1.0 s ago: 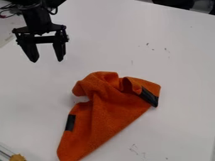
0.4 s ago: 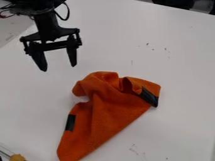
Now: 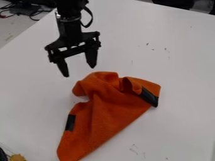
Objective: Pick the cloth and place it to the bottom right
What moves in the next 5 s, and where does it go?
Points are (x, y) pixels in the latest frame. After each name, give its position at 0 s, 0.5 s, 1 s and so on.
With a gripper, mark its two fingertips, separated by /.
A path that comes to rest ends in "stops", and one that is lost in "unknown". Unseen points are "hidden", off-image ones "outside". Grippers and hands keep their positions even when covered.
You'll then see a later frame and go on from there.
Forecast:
orange cloth: (104, 109) (104, 109) (104, 109) (106, 112) (109, 117) (113, 123) (121, 129) (121, 130) (121, 127) (122, 121) (125, 119)
black robot gripper: (67, 77)/(93, 68) (77, 85)/(99, 74) (83, 91)/(99, 81) (100, 93)/(109, 86) (118, 95)/(126, 91) (140, 121)/(147, 118) (159, 157)/(166, 155) (158, 158)/(172, 154) (155, 138)/(182, 135) (157, 113)/(192, 109) (158, 86)/(194, 82)

